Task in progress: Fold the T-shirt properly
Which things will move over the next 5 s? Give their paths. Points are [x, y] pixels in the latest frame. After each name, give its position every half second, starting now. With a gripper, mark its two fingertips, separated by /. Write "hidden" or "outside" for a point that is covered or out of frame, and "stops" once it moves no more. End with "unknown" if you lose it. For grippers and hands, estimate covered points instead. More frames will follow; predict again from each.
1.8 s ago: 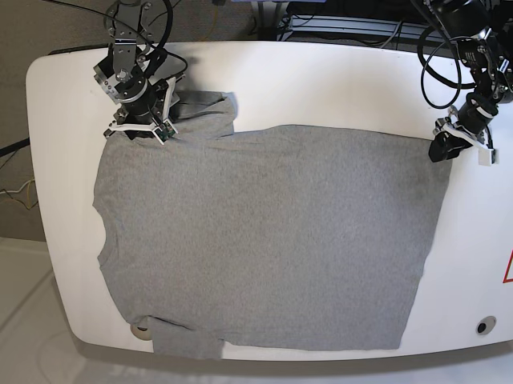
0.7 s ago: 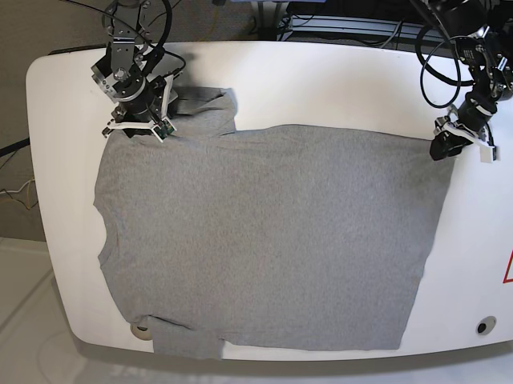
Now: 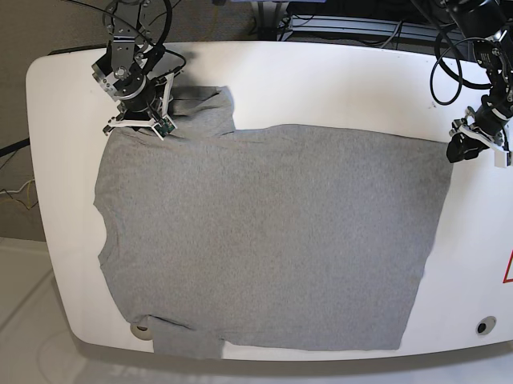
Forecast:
robot's left gripper: [467, 163]/[454, 165] [464, 158]/[452, 160] [461, 156]/[450, 158] [429, 158]/[429, 158] [441, 158]/[441, 158] [450, 154]/[450, 154] [440, 137]/[439, 137] [460, 141]/[460, 141] [468, 139]/[450, 140] [461, 148]/[447, 147] [444, 148]/[430, 145]
robot's right gripper: [162, 125]/[153, 131] [167, 126]/[151, 137] [168, 124]/[151, 136] [161, 128]/[160, 129] [152, 126]/[152, 126] [158, 119]/[157, 119] [164, 106]/[163, 106] stops

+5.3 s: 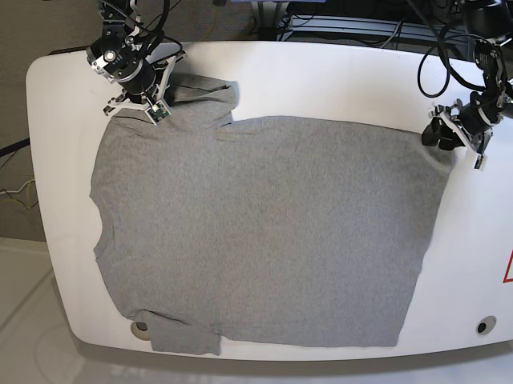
robot's left gripper: [440, 150]/[426, 147] [433, 155]/[419, 152] [441, 155]/[426, 152] [449, 154]/[434, 152] [458, 152]/[443, 149] [459, 151]/[444, 148] [457, 156]/[441, 152] [447, 154]/[442, 153] [445, 154]/[442, 154] stops

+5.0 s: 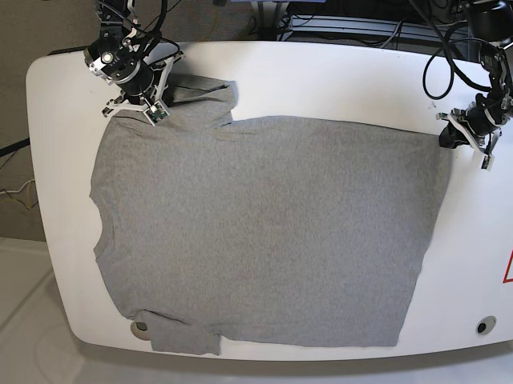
grey T-shirt: [259, 224] [263, 221] [262, 220] [254, 220] [254, 218] [253, 221] [254, 235] [255, 241] [256, 244] stops
robot's left gripper: [444, 151]/[444, 151] [455, 152]/[454, 152] [452, 155]/[451, 154] [454, 159]/[453, 159] [454, 149]/[453, 149] [452, 155]/[452, 155] [457, 193]/[456, 193] [453, 206]/[453, 206] [447, 214]/[446, 214] [445, 213]/[445, 212] [445, 211]/[444, 210]
robot's right gripper: [163, 109]/[162, 110] [163, 109]/[162, 110] [152, 116]/[151, 116] [126, 116]/[125, 117] [136, 106]/[135, 107] [134, 123]/[133, 123] [130, 166]/[129, 167] [135, 190]/[134, 191] [137, 203]/[136, 203] [139, 215]/[138, 215] [141, 218]/[140, 219]

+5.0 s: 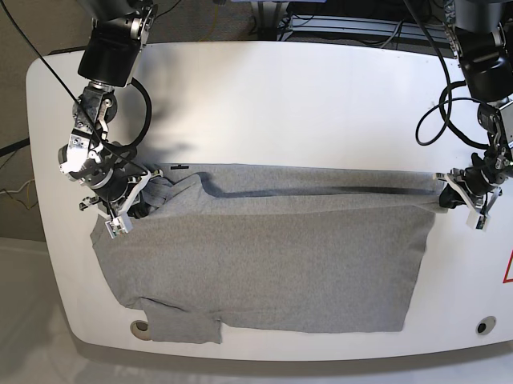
robot's left gripper: [445, 210]/[444, 210] [445, 218]/[444, 218] [441, 222]/[440, 222] [455, 220]/[435, 216] [458, 241]/[437, 235] [463, 243]/[442, 237] [459, 194]/[438, 186] [461, 191]/[440, 185] [456, 186]/[436, 180] [456, 181]/[436, 175] [458, 180]/[437, 175]
robot's right gripper: [140, 218]/[140, 219] [143, 214]/[142, 214] [144, 209]/[143, 209] [153, 209]/[133, 215] [148, 217]/[125, 224] [110, 216]/[87, 221] [75, 170]/[55, 168] [96, 170]/[77, 166] [114, 177]/[97, 173] [116, 180]/[99, 175] [120, 181]/[110, 178]

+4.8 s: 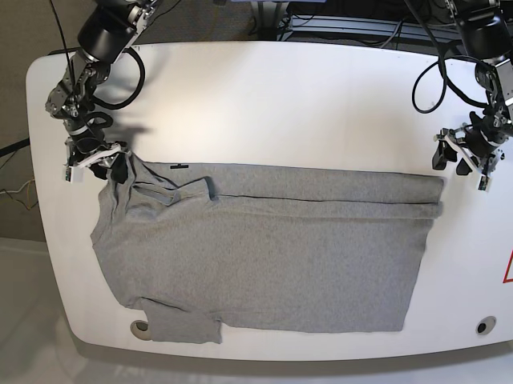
grey T-shirt: [257, 246] [257, 246] [257, 246] [257, 246] [257, 246] [257, 246] [256, 246] [256, 246] [249, 237] [236, 215] [228, 204]
robot's left gripper: [457, 178]/[436, 173] [461, 193]/[441, 189] [455, 197]/[435, 196] [452, 202]/[433, 201] [442, 201]/[427, 200] [427, 200]/[424, 200] [420, 198]/[419, 198] [415, 202]/[414, 202] [431, 153]/[431, 153] [436, 106]/[436, 106] [456, 93]/[456, 93]
robot's right gripper: [121, 182]/[105, 178] [114, 177]/[113, 177] [114, 177]/[113, 177] [114, 177]/[113, 177] [115, 177]/[113, 177] [115, 177]/[114, 177] [114, 175]/[113, 175] [115, 177]/[114, 177] [114, 154]/[112, 154] [111, 106]/[109, 106] [110, 96]/[108, 96]

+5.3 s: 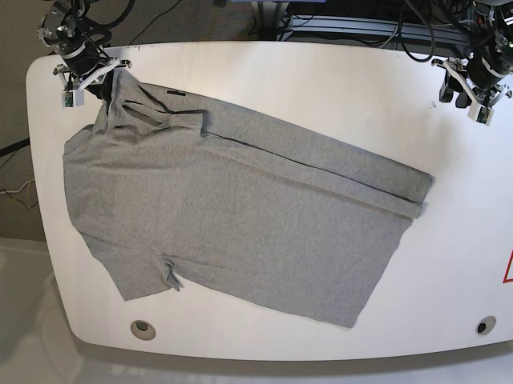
grey T-shirt: [228, 205] [228, 205] [228, 205] [229, 205] [229, 205] [229, 205] [229, 205] [229, 205] [230, 204] [234, 199] [237, 195]
robot's left gripper: [455, 108]/[445, 105] [462, 135]/[441, 129] [445, 143]/[426, 139] [439, 147]/[419, 142] [466, 171]/[443, 166] [469, 186]/[438, 182] [454, 200]/[425, 197] [437, 196]/[409, 194] [419, 192]/[416, 192] [419, 183]/[417, 183] [419, 153]/[417, 152]
robot's right gripper: [109, 100]/[108, 100] [110, 100]/[108, 100] [114, 100]/[112, 100] [121, 102]/[119, 102] [121, 103]/[119, 103] [121, 103]/[119, 103] [121, 102]/[119, 102] [121, 102]/[119, 102] [121, 102]/[119, 102] [121, 102]/[119, 102] [117, 104]/[115, 104]

